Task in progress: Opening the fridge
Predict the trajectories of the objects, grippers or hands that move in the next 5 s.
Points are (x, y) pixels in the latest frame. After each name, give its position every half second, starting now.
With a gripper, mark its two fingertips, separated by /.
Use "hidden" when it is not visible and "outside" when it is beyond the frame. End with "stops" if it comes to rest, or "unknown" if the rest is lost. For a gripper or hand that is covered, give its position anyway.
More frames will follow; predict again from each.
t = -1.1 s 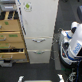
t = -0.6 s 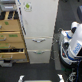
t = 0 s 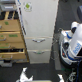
robot's right gripper: (28, 69)/(32, 75) (29, 59)/(34, 65) (28, 53)/(33, 56) (25, 46)/(30, 48) (21, 34)/(26, 35) (20, 28)/(26, 29) (21, 25)/(27, 26) (21, 21)/(27, 22) (22, 25)/(27, 26) (23, 28)/(26, 30) (22, 29)/(25, 30)

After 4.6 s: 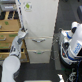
white fridge door: (38, 17) (38, 17) (38, 17) (38, 17) (37, 18) (37, 21) (39, 25) (42, 28) (47, 30) (53, 32) (69, 28)
robot's right gripper: (23, 28)/(26, 30) (22, 29)/(25, 30) (21, 30)/(23, 30) (23, 30)/(24, 30) (22, 33)/(23, 33) (21, 44)/(22, 44) (1, 62)/(1, 63) outside (16, 39)/(21, 42) (42, 34)/(47, 37) (71, 51)/(76, 61)

